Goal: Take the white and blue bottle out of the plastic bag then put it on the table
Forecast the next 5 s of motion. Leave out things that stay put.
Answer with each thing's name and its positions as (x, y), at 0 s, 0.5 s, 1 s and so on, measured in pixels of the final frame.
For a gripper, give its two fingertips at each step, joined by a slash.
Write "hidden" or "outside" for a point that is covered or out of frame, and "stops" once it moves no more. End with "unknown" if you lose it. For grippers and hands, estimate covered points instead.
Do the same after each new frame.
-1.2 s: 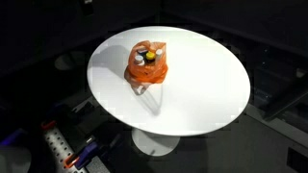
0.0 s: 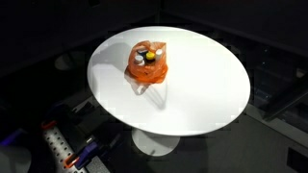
gripper: (96, 7)/outside outside (148, 13)/(129, 4) (154, 13)/(134, 4) (158, 20)/(139, 11) (165, 35)/(149, 26) (168, 46)/(153, 37) (168, 54)/(155, 45) (167, 58)/(154, 50) stops

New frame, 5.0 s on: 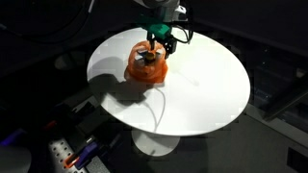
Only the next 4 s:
white and blue bottle: (158, 62) (159, 62) (159, 57) (164, 47) (170, 36) (181, 46) (180, 69) (181, 81) (181, 82)
gripper: (166, 59)/(153, 51) (163, 58)/(157, 55) (163, 54)/(158, 52) (164, 43)/(159, 40) (174, 32)/(168, 29) (186, 43)/(180, 39) (185, 67)/(180, 62) (185, 78)/(180, 74) (185, 76)/(175, 67)

